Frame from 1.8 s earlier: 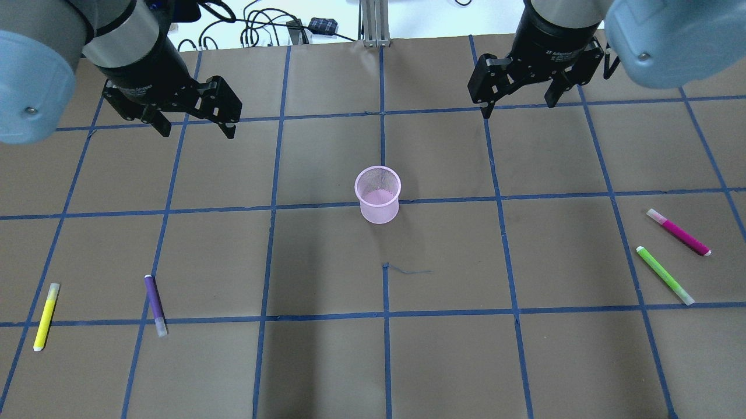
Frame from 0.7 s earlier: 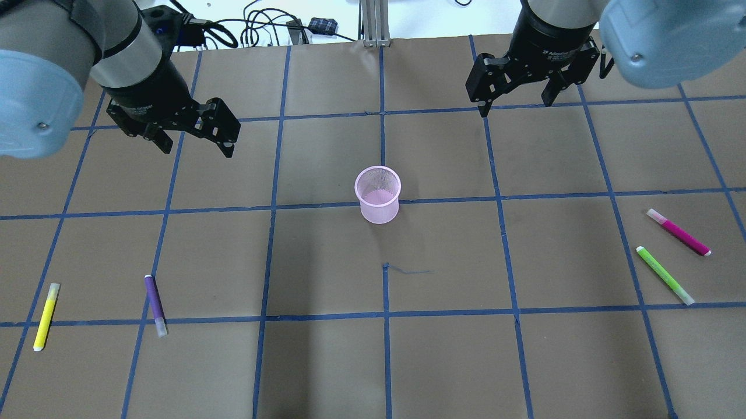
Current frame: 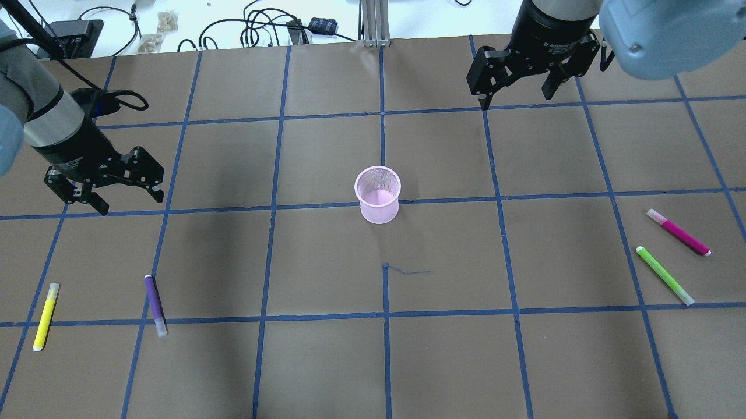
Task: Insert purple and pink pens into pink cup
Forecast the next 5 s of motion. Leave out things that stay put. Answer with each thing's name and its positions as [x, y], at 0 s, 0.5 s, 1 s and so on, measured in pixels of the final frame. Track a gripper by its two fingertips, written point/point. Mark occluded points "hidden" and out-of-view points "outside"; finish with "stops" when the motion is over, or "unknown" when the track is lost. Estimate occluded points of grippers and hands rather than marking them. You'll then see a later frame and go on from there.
purple pen: [155, 305] [155, 305] [155, 305] [155, 305] [155, 305] [155, 305] [155, 305] [156, 305] [154, 301] [150, 283] [153, 257]
pink pen: [678, 233] [678, 233] [678, 233] [678, 233] [678, 233] [678, 233] [678, 232] [678, 231] [679, 230] [682, 219] [675, 186]
robot's left gripper: [111, 210]/[162, 198] [106, 214]/[150, 198] [116, 253]/[159, 230] [113, 287]/[156, 264] [119, 296]/[161, 275] [128, 297]/[164, 279] [134, 296]/[165, 281] [142, 295]/[162, 284] [148, 290]/[156, 286] [142, 267]/[149, 264] [136, 245]/[143, 242]
robot's right gripper: [487, 105]/[545, 95] [588, 104]/[640, 82] outside outside [734, 229]/outside [711, 242]/[725, 214] [703, 247]/[716, 222] [698, 247]/[707, 229] [698, 242]/[701, 236] [705, 237]/[708, 231] [699, 201]/[704, 195]

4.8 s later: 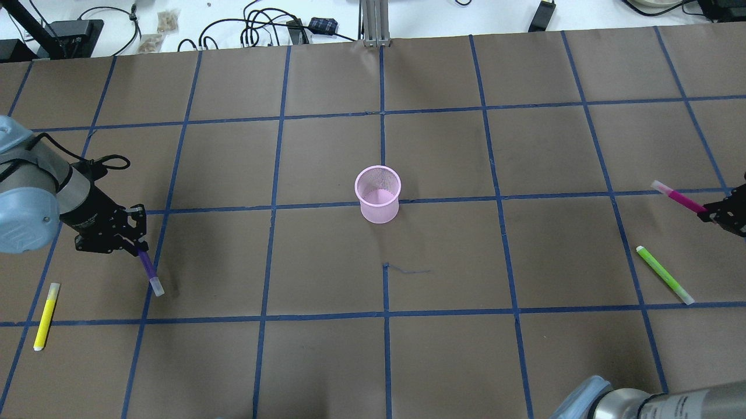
purple pen: [149, 267] [160, 238] [170, 211] [168, 212] [165, 214] [165, 214] [165, 214] [171, 213] [175, 211] [222, 190] [269, 176]
pink pen: [685, 201] [654, 154] [621, 112] [558, 129] [495, 146] [440, 165] [390, 185] [385, 188] [381, 192] stops
robot's left gripper: [139, 253]/[146, 249] [142, 227]/[149, 223] [162, 192]/[170, 190] [158, 192]/[167, 191] [159, 192]/[167, 190] [159, 191]/[167, 189] [160, 191]/[169, 190] [166, 191]/[174, 189] [169, 189]/[177, 188] [205, 176]/[212, 174] [285, 141]/[294, 140]
robot's right gripper: [707, 215]/[711, 209] [675, 164]/[681, 158] [641, 122]/[648, 116] [617, 123]/[625, 118] [511, 149]/[520, 145] [425, 177]/[435, 174] [386, 198]/[395, 195] [387, 202]/[395, 198] [388, 190]/[424, 175] [449, 121]/[500, 105] [498, 115]/[550, 101]

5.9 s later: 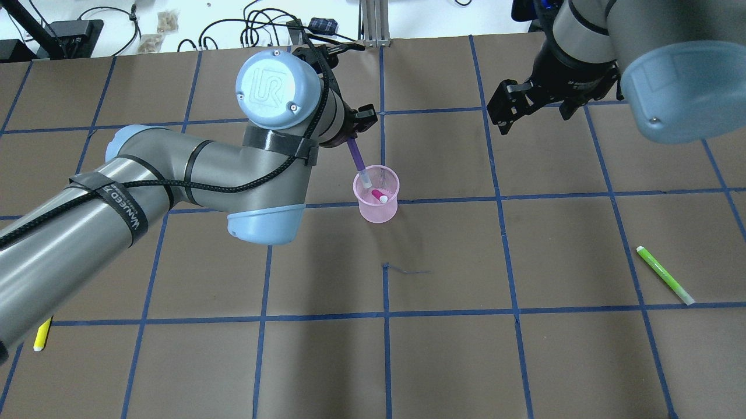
purple pen: [357, 157] [360, 161] [359, 171] [362, 176] [366, 182] [369, 189] stops
robot's left gripper: [344, 136]/[353, 133] [348, 139]/[356, 136] [346, 148]/[354, 146] [350, 149]/[358, 147] [348, 155]/[356, 153] [340, 162]/[357, 157] [320, 152]/[361, 141] [264, 129]/[314, 123] [190, 135]/[247, 129] [181, 124]/[239, 119] [180, 124]/[240, 121]

